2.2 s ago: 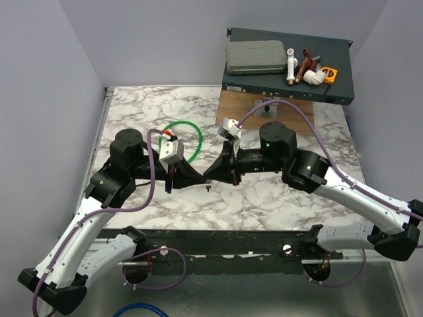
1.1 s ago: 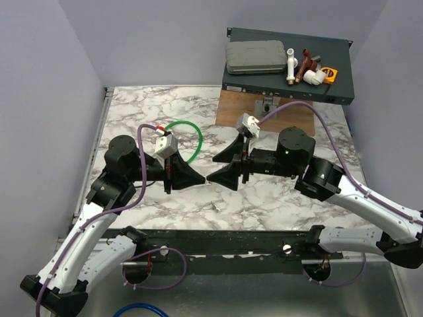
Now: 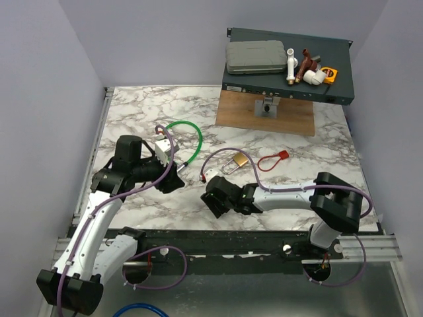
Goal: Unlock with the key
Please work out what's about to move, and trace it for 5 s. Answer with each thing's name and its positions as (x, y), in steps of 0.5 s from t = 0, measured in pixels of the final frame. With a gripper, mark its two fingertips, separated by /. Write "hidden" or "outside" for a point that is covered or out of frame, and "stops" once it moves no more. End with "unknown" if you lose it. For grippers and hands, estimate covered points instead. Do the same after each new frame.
small keys on a ring: hidden hidden (208, 197) (196, 196) (196, 195) (198, 194) (199, 194) (199, 195) (193, 190) stops
robot's left gripper: (177, 175)/(184, 183) (176, 174)/(183, 183) (179, 176)/(183, 191) (189, 170)/(190, 194) (192, 181)/(189, 203) (194, 184)/(193, 188) (194, 186)/(194, 188) (193, 189)/(193, 189) (192, 187)/(192, 187) (192, 182)/(192, 182) (192, 182)/(191, 182)
robot's right gripper: (212, 208)/(223, 198) (217, 200)/(217, 200) (210, 197)/(210, 197) (194, 194)/(194, 194) (196, 194)/(196, 194) (197, 193)/(197, 193) (197, 193)/(197, 193) (197, 192)/(197, 190) (199, 189)/(204, 169) (198, 198)/(202, 178) (197, 191)/(197, 176)

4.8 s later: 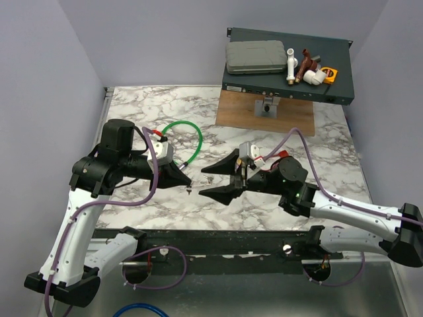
small keys on a ring: (190, 188) (190, 188) (190, 190) (191, 190) (194, 189) (222, 172) (249, 156) (275, 138) (275, 134) stops
robot's left gripper: (192, 182)/(192, 182) (191, 182)/(191, 183) (192, 183)/(192, 183) (193, 182)/(193, 182) (194, 180)/(194, 181) (194, 162)/(194, 191) (210, 160)/(215, 183) (242, 165)/(242, 187) (262, 144)/(263, 166) (272, 154)/(271, 175) (259, 146)/(260, 167)
robot's right gripper: (199, 191)/(201, 171) (196, 187)/(195, 177) (191, 190)/(190, 184) (188, 187)/(188, 185) (192, 183)/(192, 183) (197, 185)/(197, 185) (242, 160)/(242, 160) (277, 133)/(277, 133) (274, 128)/(274, 128) (274, 129)/(274, 129) (270, 131)/(270, 131)

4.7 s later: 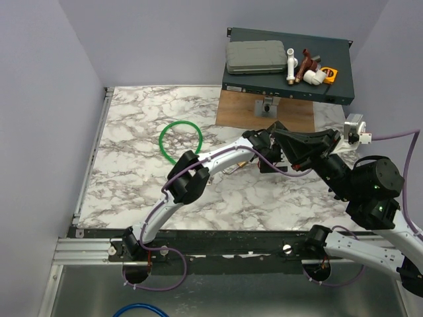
small keys on a ring: (273, 133) (271, 134) (270, 136) (268, 137) (268, 136) (269, 137) (271, 137) (268, 139) (263, 140) (261, 140) (259, 139)
red cable padlock: (273, 160) (272, 161) (272, 161) (271, 162) (271, 162) (271, 162) (271, 162) (270, 162) (262, 166) (248, 174) (243, 178)
robot's left gripper: (268, 147)/(268, 169) (258, 147)/(261, 166) (265, 163)/(265, 163) (268, 157)/(269, 157) (261, 164)/(261, 164) (263, 169)/(263, 169) (264, 169)/(265, 170) (262, 170)/(263, 171) (256, 175)/(256, 175) (239, 190)/(239, 190) (225, 191)/(235, 198)
robot's right gripper: (273, 130)/(273, 130) (268, 132)/(268, 132) (269, 132)/(269, 132) (268, 132)/(268, 132) (267, 133)/(267, 133) (269, 133)/(269, 133) (270, 134)/(270, 134) (269, 134)/(269, 134) (263, 136)/(263, 136) (260, 136)/(260, 136) (255, 135)/(255, 135)

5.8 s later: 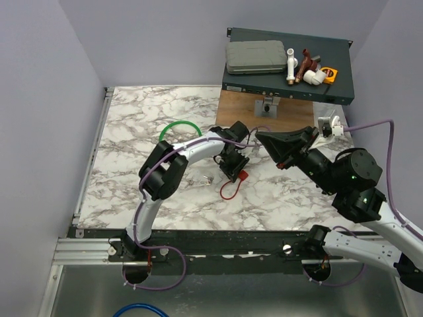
small keys on a ring: (256, 137) (259, 131) (258, 127) (240, 128) (212, 141) (211, 179) (213, 182) (220, 178) (225, 176) hidden hidden
red cable padlock: (234, 185) (235, 186) (220, 181) (187, 173) (165, 168) (166, 175) (170, 174) (177, 177) (182, 182) (185, 198) (187, 215)
robot's left gripper: (231, 179)/(234, 182) (235, 181)/(236, 181) (229, 176)/(229, 176) (185, 165)/(185, 166) (167, 165)/(167, 165) (169, 173)/(169, 173) (173, 171)/(173, 172) (180, 175)/(180, 175) (184, 179)/(184, 179) (190, 189)/(190, 189) (189, 218)/(189, 218)
robot's right gripper: (257, 132)/(257, 132) (260, 126)/(260, 126) (264, 117)/(264, 117) (233, 122)/(233, 122) (212, 139)/(212, 139) (209, 175)/(209, 175) (215, 181)/(215, 181) (222, 177)/(222, 177) (224, 172)/(224, 172) (225, 168)/(225, 168) (231, 172)/(231, 172)

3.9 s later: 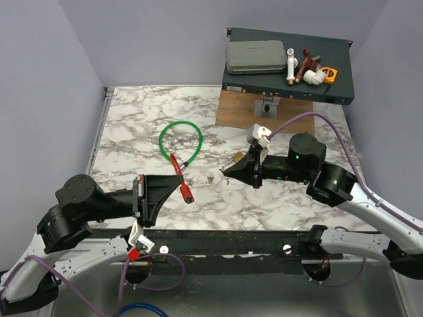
small keys on a ring: (225, 176) hidden hidden hidden (228, 204) (225, 207) (221, 209) (220, 211) (220, 212) (222, 212) (224, 212)
red cable padlock: (182, 179) (184, 195) (186, 211) (189, 224) (192, 223) (194, 222) (195, 221) stops
robot's left gripper: (184, 179)/(184, 179) (189, 181)/(189, 181) (188, 218)/(188, 219) (196, 219)/(196, 220) (198, 219)/(198, 220) (200, 218)/(200, 218) stops
robot's right gripper: (224, 172)/(224, 172) (225, 169)/(225, 169) (228, 170)/(228, 170) (234, 180)/(234, 180) (229, 200)/(229, 200) (225, 207)/(225, 207) (221, 208)/(221, 208) (220, 210)/(220, 210) (220, 211)/(220, 211) (222, 211)/(222, 211) (225, 211)/(225, 211)

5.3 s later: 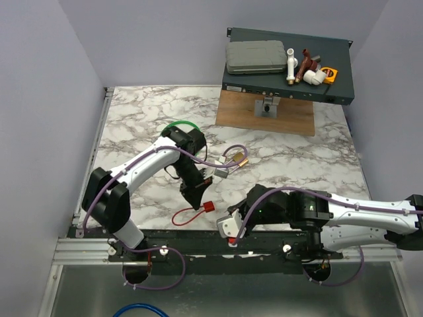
small keys on a ring: (227, 211) hidden hidden hidden (193, 199) (196, 194) (200, 191) (202, 189) (201, 187) (201, 181) (200, 181)
red cable padlock: (194, 213) (200, 208) (205, 204) stops
robot's left gripper: (199, 209)/(199, 209) (207, 192)/(209, 198) (200, 170)/(204, 191) (191, 172)/(186, 205) (193, 181)/(189, 204) (197, 183)/(195, 197) (200, 184)/(200, 190) (201, 185)/(200, 187) (203, 182)/(202, 185) (198, 178)/(198, 192) (199, 180)/(199, 186)
robot's right gripper: (228, 209)/(228, 209) (228, 210)/(228, 210) (227, 214)/(227, 214) (201, 202)/(201, 202) (198, 200)/(198, 200) (196, 194)/(196, 194) (197, 189)/(197, 189) (199, 187)/(199, 187) (201, 184)/(201, 184) (203, 181)/(203, 181) (201, 179)/(201, 179)

